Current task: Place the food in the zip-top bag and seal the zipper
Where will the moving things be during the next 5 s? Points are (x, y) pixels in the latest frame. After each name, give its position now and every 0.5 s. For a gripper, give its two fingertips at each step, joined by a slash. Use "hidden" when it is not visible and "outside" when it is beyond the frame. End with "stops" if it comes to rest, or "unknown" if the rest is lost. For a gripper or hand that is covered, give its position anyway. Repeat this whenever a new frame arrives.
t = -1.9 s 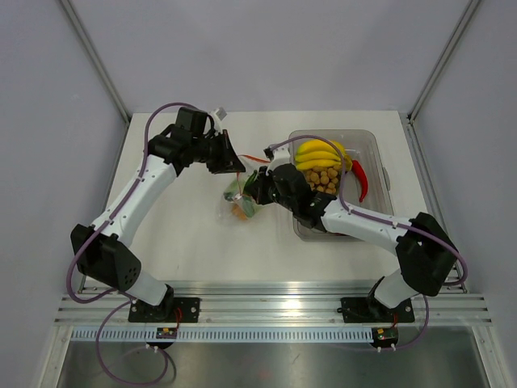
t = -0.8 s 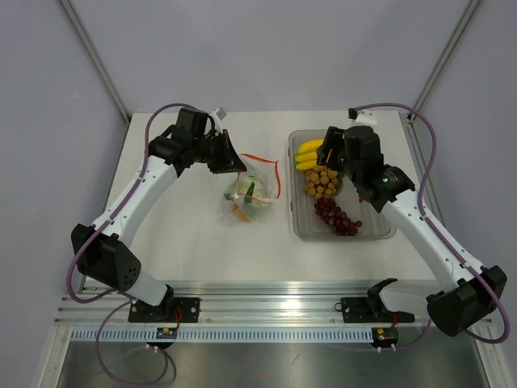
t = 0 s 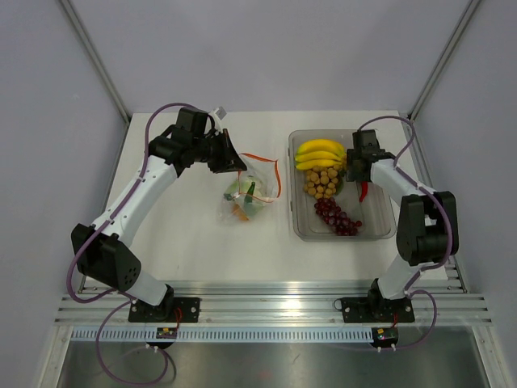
red chili pepper: (361, 179) (360, 179) (357, 179) (362, 164) (344, 165) (308, 180) (281, 182) (272, 184) (264, 185) (259, 184) (261, 188)
robot's left gripper: (246, 167)/(246, 167) (246, 167)/(246, 167) (246, 167)/(246, 167) (246, 168)/(246, 168) (248, 168)/(248, 168) (248, 168)/(248, 168) (248, 169)/(248, 169) (245, 182)/(245, 182) (248, 183)/(248, 183) (251, 179)/(251, 179) (251, 179)/(251, 179)
robot's right gripper: (356, 178)/(375, 178) (352, 181)/(368, 177) (355, 182)/(360, 181) (366, 164)/(372, 164) (348, 168)/(354, 167) (298, 187)/(302, 185) (284, 193)/(288, 191) (275, 190)/(280, 189) (264, 189)/(269, 188) (257, 183)/(263, 183) (254, 175)/(269, 176)

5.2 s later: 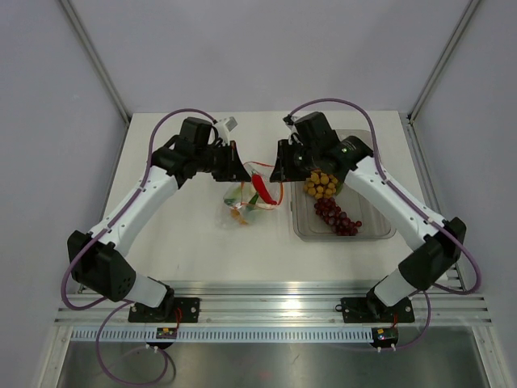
clear zip-top bag with orange zipper: (250, 193) (250, 193) (252, 187) (254, 179) (249, 181) (252, 188) stops
red chili pepper: (262, 189) (262, 190) (261, 185) (260, 179) (250, 176) (246, 183) (246, 183) (246, 181) stops
green cucumber: (251, 203) (250, 203) (248, 200) (244, 196) (237, 201) (242, 208) (243, 209) (243, 208) (242, 207) (242, 206) (238, 206)
robot's left gripper: (250, 178)/(250, 178) (249, 178)/(249, 178) (239, 161)/(239, 161) (233, 162)/(233, 162) (218, 153)/(243, 153) (188, 169)/(212, 173) (198, 187)/(217, 194) (206, 194)/(220, 200) (215, 198)/(223, 201) (222, 197)/(222, 197) (217, 182)/(217, 182)
robot's right gripper: (271, 179)/(278, 179) (276, 189)/(286, 188) (273, 167)/(273, 167) (273, 182)/(273, 182) (259, 165)/(259, 165) (259, 166)/(259, 166) (258, 166)/(258, 166) (257, 165)/(257, 165) (258, 161)/(258, 161) (259, 161)/(259, 161) (261, 166)/(270, 167)

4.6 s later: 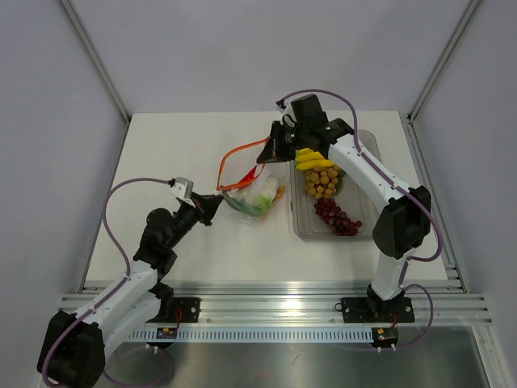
clear zip-top bag with orange zipper: (252, 183) (250, 186) (248, 189) (245, 192) (244, 193) stops
green cucumber: (241, 206) (238, 206) (235, 205) (232, 205) stops
robot's left gripper: (222, 195)/(222, 195) (215, 180)/(215, 180) (222, 183)/(222, 183) (221, 183)/(221, 183) (219, 185)/(219, 185) (218, 186)/(218, 186) (218, 187)/(218, 187) (218, 187)/(218, 187) (216, 185)/(218, 189) (211, 183)/(215, 192) (212, 180)/(216, 188)
robot's right gripper: (259, 161)/(259, 161) (265, 167)/(275, 167) (275, 164)/(280, 155) (232, 174)/(231, 160) (222, 185)/(217, 169) (215, 186)/(212, 176) (215, 187)/(211, 176) (212, 186)/(210, 179) (211, 183)/(211, 183) (211, 181)/(211, 181) (211, 178)/(211, 178)

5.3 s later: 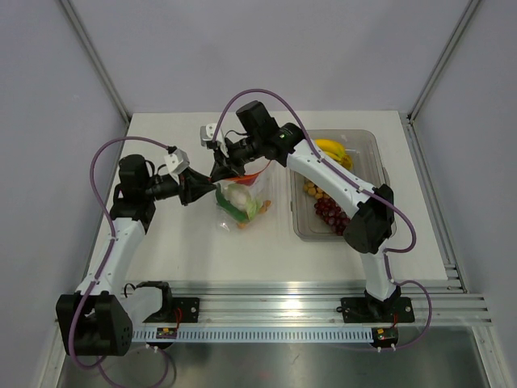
clear zip-top bag with orange zipper: (243, 196) (243, 196) (246, 192) (250, 193) (253, 193) (254, 192) (255, 192) (253, 191) (248, 192) (244, 191) (238, 190)
red chili pepper: (244, 179) (244, 179) (250, 180) (255, 180) (257, 179) (258, 179) (258, 179) (257, 179) (251, 181) (246, 179) (241, 179)
green cucumber: (229, 206) (229, 206) (227, 202) (234, 203) (238, 204) (239, 204) (240, 205) (238, 203) (228, 201) (221, 196) (212, 195)
robot's left gripper: (214, 180)/(216, 185) (214, 181)/(214, 181) (211, 175)/(211, 175) (204, 167)/(204, 167) (214, 170)/(222, 187) (229, 176)/(234, 189) (234, 178)/(234, 178) (231, 174)/(231, 174) (222, 169)/(222, 169) (210, 166)/(210, 166) (200, 162)/(200, 162)
robot's right gripper: (211, 178)/(211, 178) (212, 179)/(212, 179) (219, 174)/(219, 174) (234, 174)/(234, 174) (234, 174)/(234, 174) (233, 174)/(233, 174) (234, 175)/(234, 175) (233, 172)/(233, 172) (231, 168)/(231, 168) (244, 163)/(244, 163) (271, 163)/(271, 163)

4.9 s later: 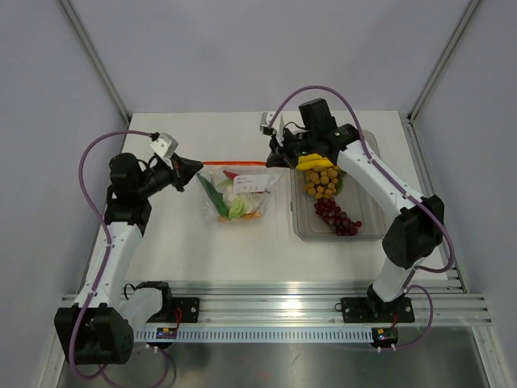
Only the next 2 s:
clear zip-top bag with orange zipper: (238, 190) (238, 189) (237, 183) (237, 175) (236, 166)
red chili pepper: (241, 179) (241, 179) (239, 177) (234, 174) (229, 172)
green cucumber: (212, 195) (212, 194) (213, 186) (217, 171) (221, 157)
robot's left gripper: (201, 163)/(201, 163) (198, 162)/(198, 162) (196, 146)/(197, 146) (179, 134)/(202, 144) (154, 142)/(181, 143)
robot's right gripper: (268, 163)/(268, 163) (283, 162)/(283, 162) (278, 142)/(278, 142) (256, 170)/(260, 155) (279, 162)/(302, 144)

